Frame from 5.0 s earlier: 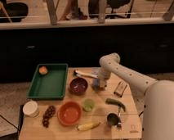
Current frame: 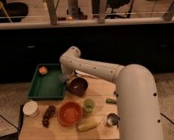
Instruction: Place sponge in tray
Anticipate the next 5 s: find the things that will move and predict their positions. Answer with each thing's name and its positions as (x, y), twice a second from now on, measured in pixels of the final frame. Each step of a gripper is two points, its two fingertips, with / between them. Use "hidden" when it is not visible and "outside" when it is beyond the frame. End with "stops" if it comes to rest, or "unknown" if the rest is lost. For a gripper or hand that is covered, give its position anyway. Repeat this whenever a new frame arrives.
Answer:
blue sponge: (64, 77) (63, 78) (62, 78) (61, 78) (60, 78) (59, 78) (58, 78) (57, 78) (56, 79) (55, 79) (54, 79)
robot's right gripper: (66, 76)/(65, 75) (65, 76)/(63, 75) (63, 76)/(62, 75) (62, 76)/(60, 75) (59, 76)/(58, 75) (57, 76)/(56, 75) (56, 77)/(54, 76) (55, 77)/(53, 77) stops

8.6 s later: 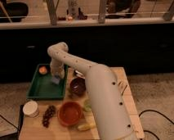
robot's right gripper: (57, 78)/(55, 78) (57, 79)/(55, 78) (59, 80)/(52, 77) (62, 80)/(46, 76) stops

